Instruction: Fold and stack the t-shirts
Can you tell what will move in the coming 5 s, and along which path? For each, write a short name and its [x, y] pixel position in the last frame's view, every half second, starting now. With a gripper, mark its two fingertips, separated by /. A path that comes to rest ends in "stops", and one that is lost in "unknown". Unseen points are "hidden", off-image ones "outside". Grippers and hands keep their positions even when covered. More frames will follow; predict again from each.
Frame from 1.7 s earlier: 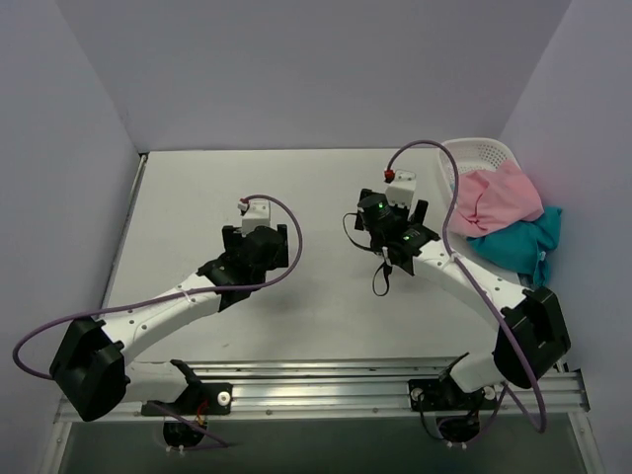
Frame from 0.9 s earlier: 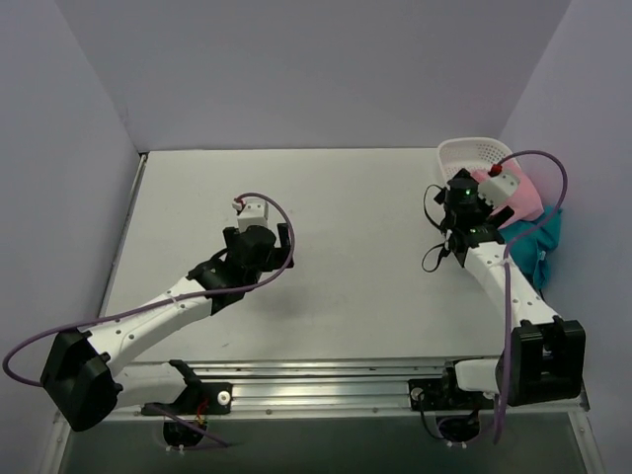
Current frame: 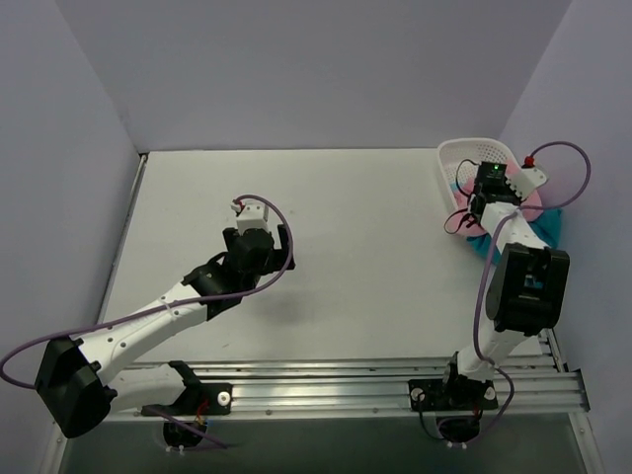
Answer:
pink t-shirt: [496, 200] [406, 221] [336, 245] [313, 265] [313, 265] [313, 265] [314, 264] [315, 262] [313, 261] [308, 259] [308, 259]
robot's left gripper: [256, 249]/[291, 247] [255, 248]/[290, 247] [244, 245]/[280, 242] [279, 276]/[311, 276] [279, 330]/[311, 331] [271, 348]/[301, 345] [287, 338]/[315, 333] [309, 338]/[313, 338] [272, 313]/[272, 313] [256, 311]/[256, 311] [255, 309]/[256, 309]
robot's right gripper: [502, 208]/[502, 208] [426, 128]/[426, 128] [443, 153]/[475, 181] [395, 213]/[427, 230] [392, 240]/[423, 256] [392, 242]/[423, 258] [390, 241]/[422, 257] [391, 242]/[422, 258] [401, 246]/[431, 264] [389, 255]/[418, 270] [389, 263]/[412, 274]

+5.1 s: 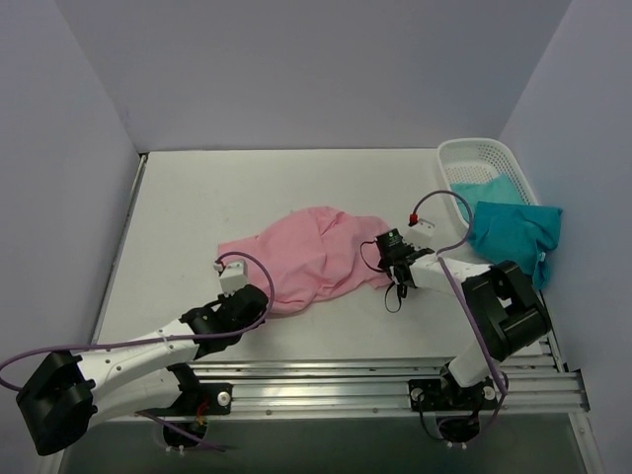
pink t-shirt: [308, 259] [308, 259] [324, 249] [309, 267] [299, 278] [296, 265] [291, 245] stops
robot's left gripper: [255, 309]/[256, 309] [255, 308]/[256, 308] [230, 260]/[231, 260] [150, 231]/[150, 231] [212, 198]/[213, 198] [227, 191]/[227, 191] [206, 167]/[225, 149] [167, 168]/[185, 142] [203, 270]/[224, 247] [203, 270]/[222, 246] [211, 260]/[229, 236]
robot's right gripper: [392, 264]/[408, 272] [395, 265]/[395, 265] [410, 206]/[410, 206] [469, 166]/[469, 166] [375, 146]/[375, 146] [358, 167]/[358, 167] [352, 125]/[376, 139] [348, 140]/[376, 156] [346, 253]/[377, 267] [336, 294]/[368, 307] [347, 190]/[373, 208]

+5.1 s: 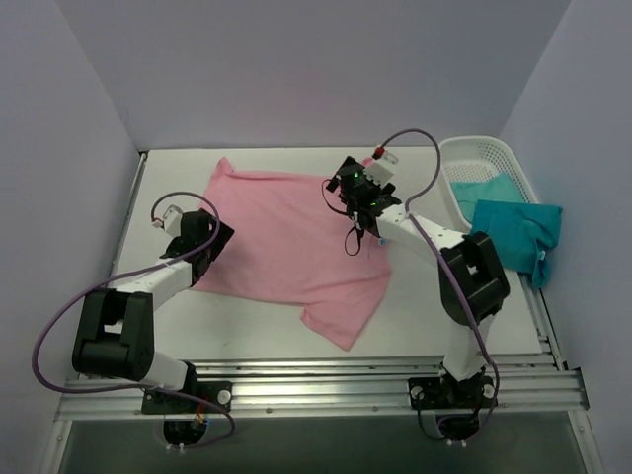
pink t-shirt: [291, 245] [291, 245] [291, 245] [291, 245] [291, 243] [291, 242] [291, 234] stops
robot's left gripper: [212, 254]/[229, 230] [207, 247]/[224, 224] [210, 247]/[227, 224] [211, 249]/[228, 225] [212, 247]/[228, 223] [212, 244]/[229, 221] [213, 242]/[229, 219] [215, 240]/[233, 218] [192, 230]/[211, 205] [190, 283]/[206, 257] [191, 293]/[207, 267]
robot's right gripper: [338, 183]/[363, 200] [344, 176]/[365, 190] [349, 160]/[369, 175] [346, 167]/[366, 181] [344, 172]/[360, 184] [349, 174]/[349, 174] [345, 156]/[345, 156] [339, 121]/[354, 139] [331, 138]/[356, 156] [343, 253]/[373, 273] [341, 304]/[371, 319]

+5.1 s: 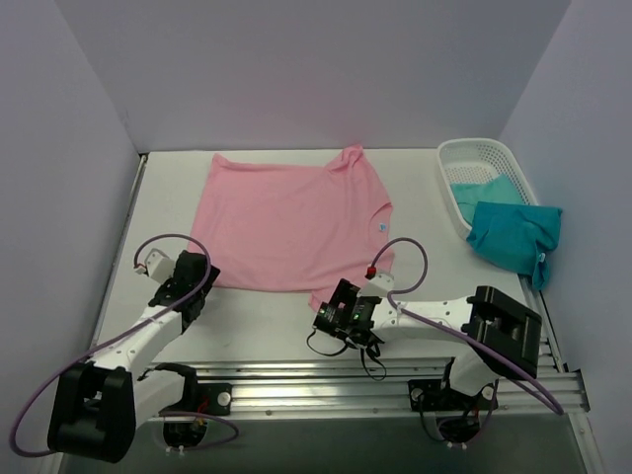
pink t-shirt: [293, 231] [293, 231] [294, 231] [296, 230] [297, 231] [298, 233] [292, 236] [287, 229] [285, 218] [283, 209] [283, 201]
robot's left gripper: [193, 293]/[210, 268] [195, 291]/[211, 267] [198, 291]/[210, 269] [207, 278]/[212, 269] [210, 275]/[215, 266] [211, 273]/[211, 273] [206, 281]/[206, 281] [208, 262]/[208, 262] [199, 247]/[199, 247] [206, 216]/[206, 216] [200, 217]/[216, 195]
robot's right gripper: [339, 306]/[368, 321] [343, 309]/[350, 313] [351, 311]/[351, 311] [365, 303]/[365, 303] [366, 303]/[366, 303] [372, 298]/[372, 298] [376, 294]/[376, 294] [352, 243]/[352, 243] [353, 220]/[353, 220] [354, 210]/[354, 210] [357, 204]/[358, 204]

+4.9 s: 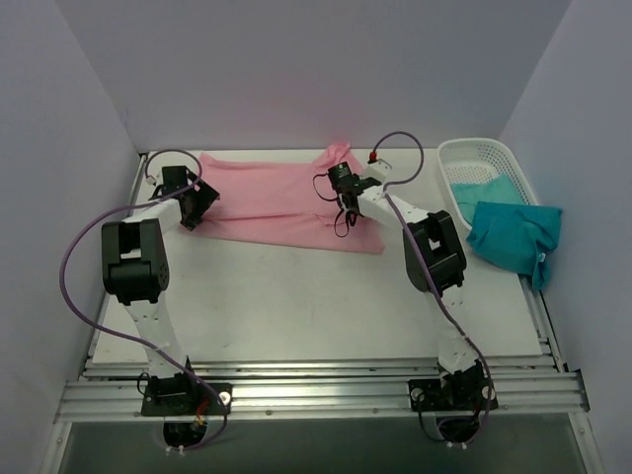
robot's left gripper: [201, 219]/[217, 197] [193, 208]/[208, 186] [186, 169]/[200, 146] [179, 185]/[193, 160] [178, 213]/[194, 188] [182, 227]/[196, 201] [190, 234]/[203, 208] [189, 227]/[202, 200] [190, 227]/[203, 200] stops
robot's right gripper: [357, 204]/[357, 204] [353, 173]/[373, 189] [345, 165]/[366, 180] [283, 155]/[305, 164] [274, 199]/[296, 205] [282, 212]/[304, 217] [291, 209]/[313, 216] [292, 209]/[313, 216] [295, 210]/[316, 216] stops

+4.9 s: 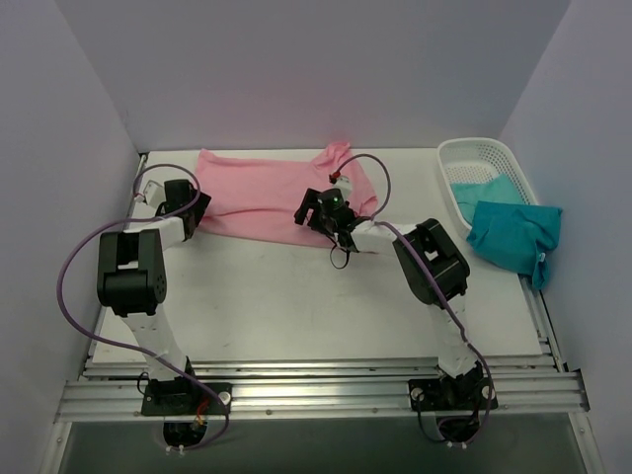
robot's left gripper: [192, 223]/[205, 199] [191, 218]/[204, 194] [191, 209]/[203, 185] [194, 195]/[205, 172] [194, 159]/[204, 136] [171, 160]/[183, 133] [198, 220]/[215, 197] [203, 224]/[222, 202] stops
robot's right gripper: [297, 215]/[317, 221] [295, 212]/[315, 219] [294, 210]/[314, 216] [296, 207]/[315, 213] [299, 204]/[318, 211] [317, 119]/[339, 127] [331, 183]/[353, 191] [325, 189]/[346, 197] [328, 196]/[348, 205] [327, 196]/[347, 205] [326, 190]/[346, 198]

